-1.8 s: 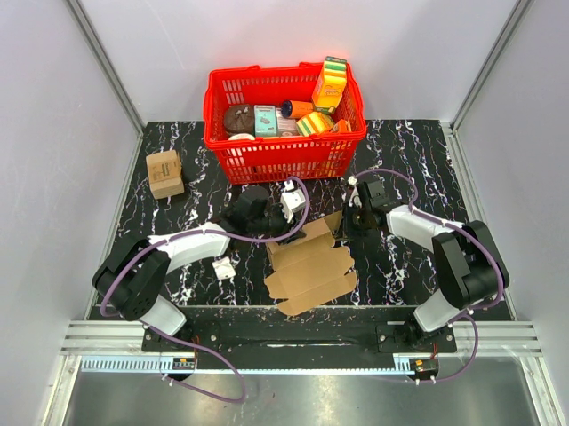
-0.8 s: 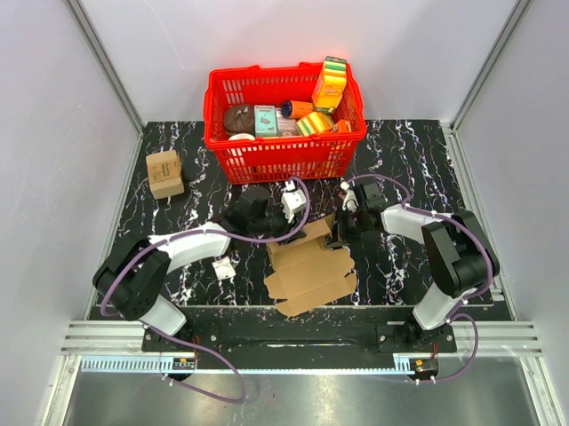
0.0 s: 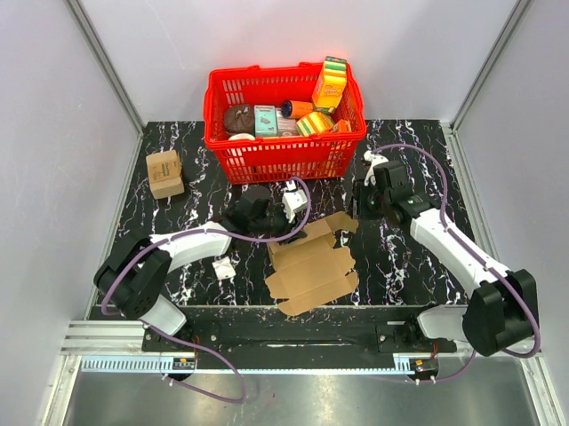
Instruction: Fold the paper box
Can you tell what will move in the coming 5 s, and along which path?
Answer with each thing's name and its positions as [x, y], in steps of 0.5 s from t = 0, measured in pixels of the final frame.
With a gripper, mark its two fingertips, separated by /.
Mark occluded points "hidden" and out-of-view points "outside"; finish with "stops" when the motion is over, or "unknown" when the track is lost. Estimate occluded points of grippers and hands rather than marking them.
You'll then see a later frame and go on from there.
robot's right gripper: [348, 211]/[357, 211] [347, 216]/[360, 213] [346, 219]/[356, 214] [348, 218]/[352, 217] [345, 222]/[346, 222] [343, 222]/[344, 222] [338, 219]/[339, 219] [338, 228]/[339, 228] [336, 241]/[337, 241] [330, 244]/[335, 244] [324, 244]/[330, 244]

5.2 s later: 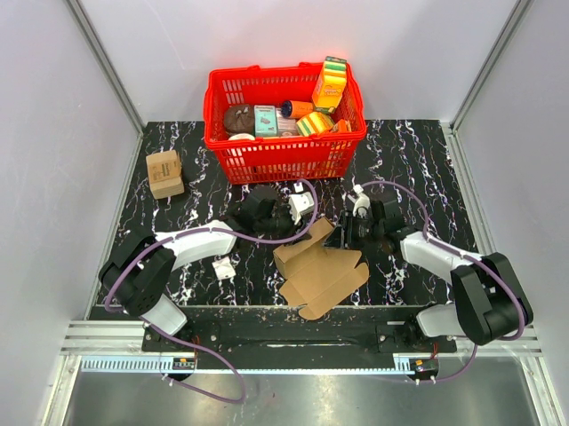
robot's right gripper: [322, 245]/[328, 245] [319, 243]/[324, 243] [335, 222]/[344, 222] [352, 222]/[361, 223] [340, 224]/[348, 223] [339, 231]/[345, 230] [337, 234]/[343, 233] [335, 239]/[341, 238] [332, 239]/[339, 238] [329, 238]/[336, 237] [326, 238]/[334, 236]

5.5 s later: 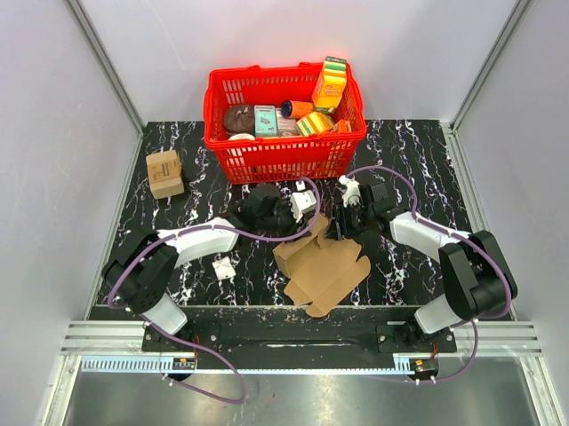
brown cardboard box: [320, 265] [320, 264] [318, 264] [317, 264] [315, 264] [315, 263] [315, 261] [315, 259] [315, 257] stops
robot's left gripper: [309, 227]/[311, 233] [308, 226]/[311, 233] [304, 223]/[309, 231] [300, 221]/[306, 230] [297, 220]/[303, 229] [296, 219]/[302, 228] [295, 219]/[302, 228] stops
robot's right gripper: [325, 236]/[332, 234] [324, 236]/[332, 234] [323, 235]/[331, 232] [322, 236]/[329, 233] [322, 237]/[330, 234] [319, 232]/[329, 228] [317, 232]/[326, 228] [315, 232]/[324, 227] [313, 229]/[321, 224] [311, 227]/[317, 223] [312, 224]/[315, 223]

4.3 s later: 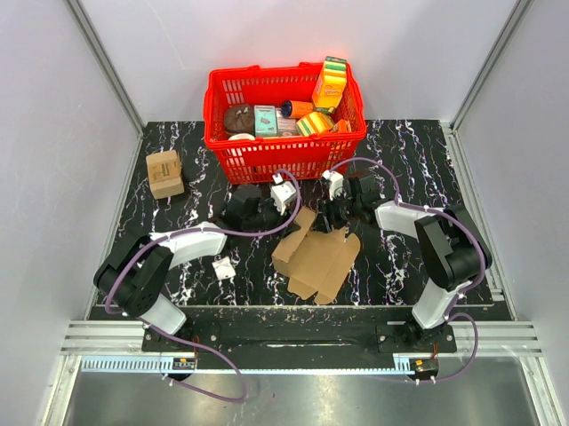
robot's left gripper: [293, 217]/[300, 226] [293, 216]/[300, 225] [293, 216]/[299, 224] [291, 215]/[298, 224] [289, 214]/[296, 223] [289, 214]/[296, 223] [288, 214]/[295, 222] [289, 214]/[296, 223] [290, 211]/[297, 220] [278, 209]/[288, 218] [272, 207]/[284, 215]
robot's right gripper: [311, 228]/[319, 223] [312, 225]/[315, 222] [309, 227]/[315, 221] [305, 228]/[310, 220] [301, 229]/[307, 219] [299, 228]/[304, 218] [299, 224]/[301, 218] [300, 223]/[301, 221] [304, 226]/[305, 225] [313, 230]/[314, 229] [326, 230]/[328, 229]

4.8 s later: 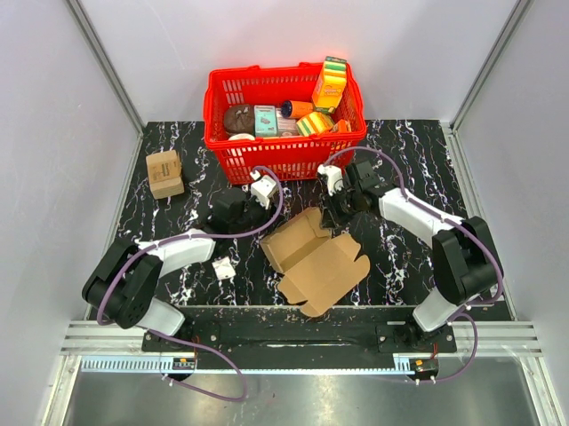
brown cardboard box: [314, 261] [320, 273] [322, 274] [322, 269] [321, 267] [312, 264] [313, 263] [318, 265] [330, 282] [332, 286] [330, 280]
robot's left gripper: [272, 207]/[284, 215] [274, 209]/[285, 218] [276, 210]/[286, 219] [277, 211]/[287, 219] [278, 211]/[287, 220] [278, 212]/[288, 220] [278, 213]/[288, 221] [278, 214]/[288, 222] [275, 210]/[286, 220] [298, 223]/[304, 237] [301, 230]/[306, 243]
robot's right gripper: [322, 226]/[323, 225] [335, 245]/[338, 243] [330, 244]/[337, 239] [326, 238]/[333, 232] [320, 233]/[326, 228] [318, 229]/[321, 227] [318, 224]/[319, 223] [328, 229]/[329, 228] [339, 247]/[340, 246] [340, 249]/[343, 247] [337, 246]/[340, 243]

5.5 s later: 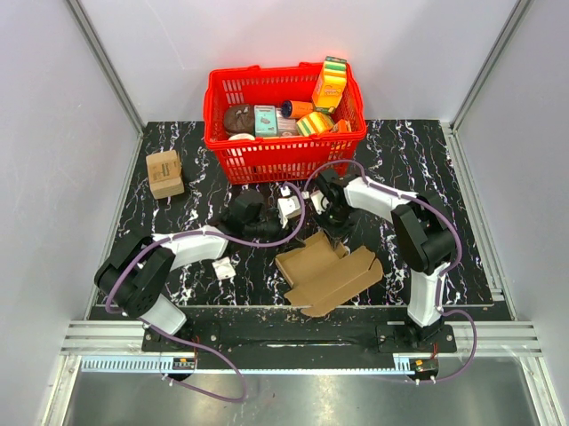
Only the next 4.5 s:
robot's right gripper: [335, 248]/[337, 246] [335, 245]/[335, 245] [331, 244]/[337, 239] [326, 240]/[335, 232] [324, 242]/[334, 235] [324, 245]/[336, 235] [322, 243]/[336, 233] [321, 240]/[336, 229] [330, 227]/[348, 219] [328, 214]/[347, 210]

